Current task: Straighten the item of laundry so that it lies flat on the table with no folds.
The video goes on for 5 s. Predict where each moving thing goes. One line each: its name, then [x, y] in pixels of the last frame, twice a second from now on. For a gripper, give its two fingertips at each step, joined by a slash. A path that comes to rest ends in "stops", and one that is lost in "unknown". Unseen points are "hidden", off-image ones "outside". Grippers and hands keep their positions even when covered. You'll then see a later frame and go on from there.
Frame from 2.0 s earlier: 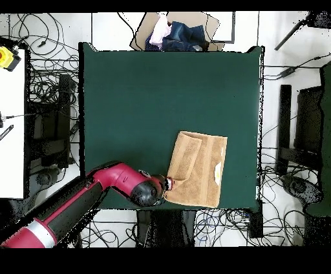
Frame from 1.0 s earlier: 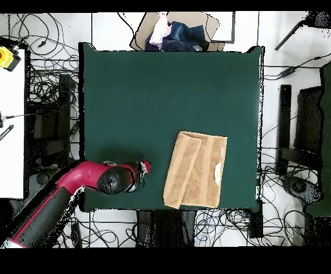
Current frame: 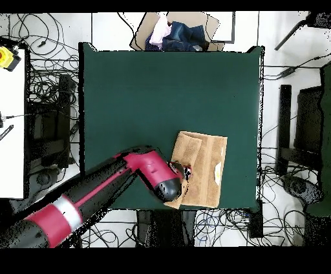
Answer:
gripper: [181, 162]/[188, 164] [191, 172]/[200, 173] [190, 173]/[199, 173] [196, 176]/[205, 177] [197, 177]/[206, 178] [194, 178]/[203, 178] [194, 178]/[203, 178] [192, 177]/[201, 178] [189, 180]/[198, 182] [185, 183]/[194, 185] [184, 182]/[192, 184]

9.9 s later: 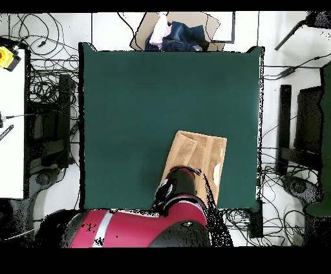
tan towel: [192, 169] [192, 169] [192, 169] [191, 169] [188, 170] [179, 173] [175, 173] stops
gripper: [180, 182]/[187, 187] [179, 182]/[186, 188] [179, 182]/[186, 188] [179, 182]/[186, 188] [176, 182]/[183, 188] [160, 183]/[166, 189] [146, 184]/[154, 189] [141, 186]/[148, 190] stops

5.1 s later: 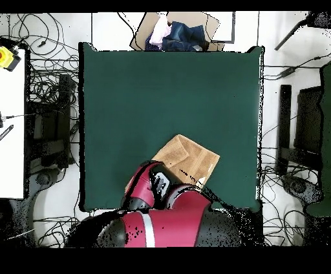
tan towel: [174, 174] [174, 174] [174, 174] [174, 174] [174, 174] [174, 174] [174, 174] [174, 173] [174, 173] [174, 170] [177, 164]
gripper: [142, 185]/[150, 189] [142, 185]/[150, 188] [142, 185]/[150, 187] [142, 184]/[150, 186] [142, 184]/[150, 184] [142, 184]/[150, 184] [142, 184]/[150, 184] [142, 183]/[150, 184] [142, 183]/[150, 183] [142, 180]/[151, 179] [149, 165]/[157, 163]

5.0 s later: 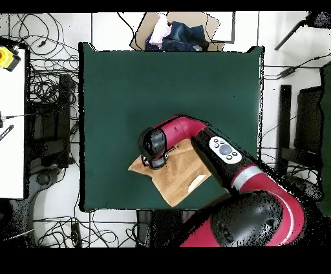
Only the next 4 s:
tan towel: [177, 164] [179, 159] [179, 156] [178, 153] stops
gripper: [150, 163]/[158, 160] [159, 148]/[167, 144] [158, 135]/[166, 131] [155, 129]/[164, 125] [155, 127]/[164, 123] [156, 123]/[164, 120] [164, 122]/[171, 118] stops

